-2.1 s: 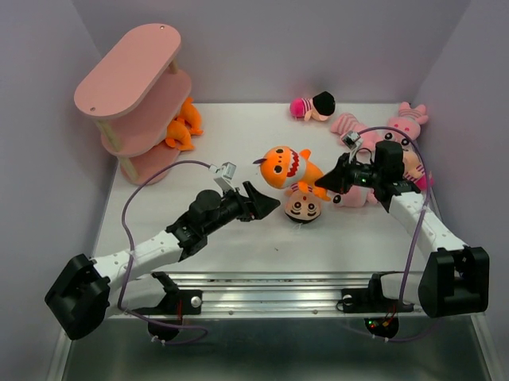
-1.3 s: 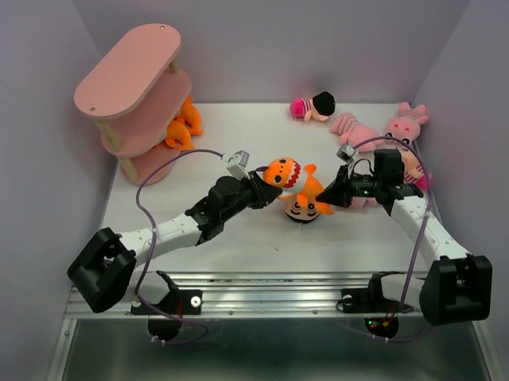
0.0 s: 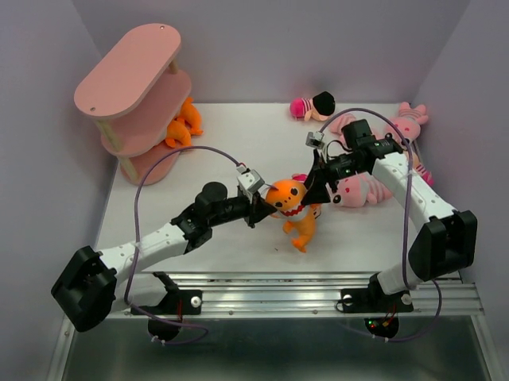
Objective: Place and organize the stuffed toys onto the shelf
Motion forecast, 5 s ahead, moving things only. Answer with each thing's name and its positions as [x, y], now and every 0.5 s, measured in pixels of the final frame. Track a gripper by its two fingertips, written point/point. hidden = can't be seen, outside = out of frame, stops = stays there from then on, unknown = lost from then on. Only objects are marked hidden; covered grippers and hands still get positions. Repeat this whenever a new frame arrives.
orange shark plush: [292, 209] [293, 210] [291, 206] [288, 180] [285, 170] [287, 166] [290, 163] [277, 171] [250, 173] [215, 169] [181, 166]
robot's left gripper: [276, 208]/[276, 208] [276, 208]/[276, 208] [237, 185]/[257, 200] [242, 196]/[261, 209] [267, 183]/[284, 199] [279, 186]/[294, 202] [288, 192]/[292, 197] [287, 197]/[287, 197] [250, 190]/[250, 190] [213, 180]/[213, 180] [203, 175]/[203, 174]
robot's right gripper: [300, 203]/[301, 189] [292, 201]/[292, 200] [291, 198]/[292, 196] [290, 171]/[292, 170] [287, 161]/[289, 161] [295, 155]/[296, 155] [295, 155]/[296, 155] [291, 155]/[301, 156] [306, 158]/[320, 157] [305, 172]/[314, 170] [305, 176]/[313, 172]

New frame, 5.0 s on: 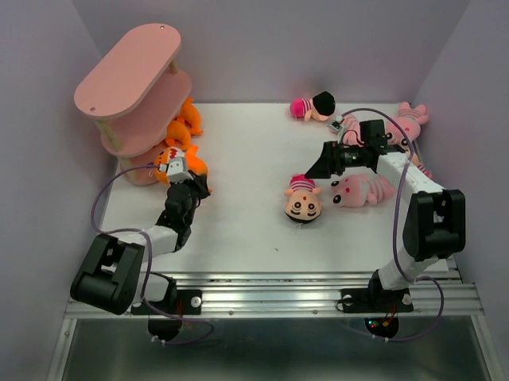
orange shark plush: [181, 166] [172, 164] [164, 163] [162, 157] [159, 155] [157, 153] [155, 152] [153, 152] [152, 154] [157, 156] [162, 158]
robot's left gripper: [203, 174]/[203, 174] [197, 165]/[197, 165] [187, 165]/[187, 165] [183, 156]/[183, 156] [179, 158]/[180, 158] [177, 158]/[178, 157] [176, 158]/[176, 158] [172, 159]/[173, 158] [169, 160]/[170, 158] [165, 166]/[176, 153] [168, 171]/[179, 159]

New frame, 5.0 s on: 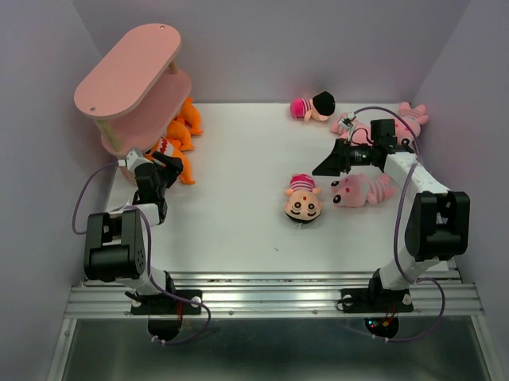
orange shark plush: [162, 158] [162, 158] [163, 157] [163, 156] [163, 156] [161, 156] [158, 156] [156, 155] [152, 153] [149, 152] [148, 154]
robot's left gripper: [168, 171]/[179, 159] [179, 168]/[192, 158] [182, 169]/[198, 162] [181, 163]/[196, 158] [181, 167]/[193, 163] [183, 166]/[183, 166] [182, 166]/[182, 166] [175, 164]/[175, 164] [173, 161]/[173, 161] [168, 160]/[168, 160] [162, 165]/[166, 162]

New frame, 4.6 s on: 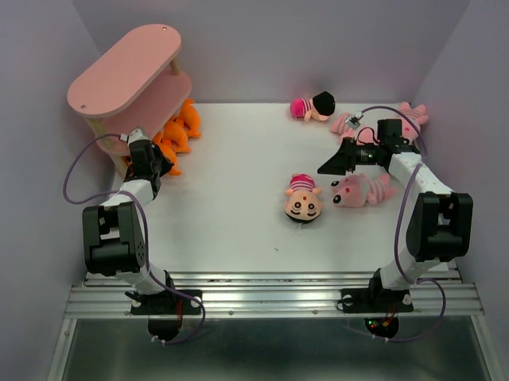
robot's left gripper: [167, 161]/[167, 161] [160, 167]/[167, 162] [154, 162]/[168, 154] [177, 171]/[189, 166] [174, 184]/[186, 180] [177, 180]/[179, 179] [172, 169]/[172, 169] [167, 168]/[167, 168] [177, 168]/[177, 168] [182, 164]/[182, 164] [164, 173]/[164, 173]

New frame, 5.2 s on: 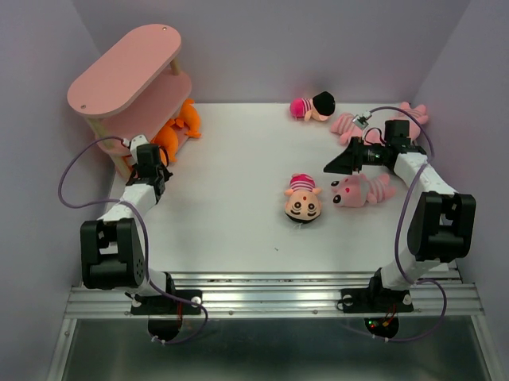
robot's left gripper: [160, 173]/[160, 173] [158, 177]/[158, 177] [152, 180]/[166, 172] [170, 170]/[189, 163] [177, 151]/[195, 148] [175, 154]/[191, 153] [171, 152]/[187, 152] [169, 151]/[182, 151] [173, 150]/[175, 150] [178, 143]/[178, 143] [181, 140]/[184, 140]

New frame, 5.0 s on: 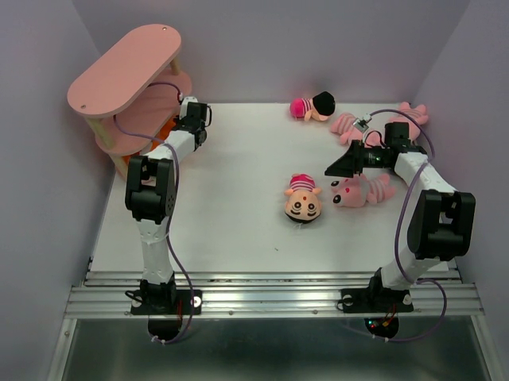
robot's left gripper: [181, 140]/[184, 140] [178, 143]/[193, 142] [187, 141]/[203, 141] [171, 170]/[186, 166] [168, 177]/[181, 173] [160, 170]/[170, 167] [162, 170]/[164, 169] [162, 170]/[164, 170] [152, 166]/[153, 165] [149, 167]/[157, 164] [149, 163]/[163, 156]

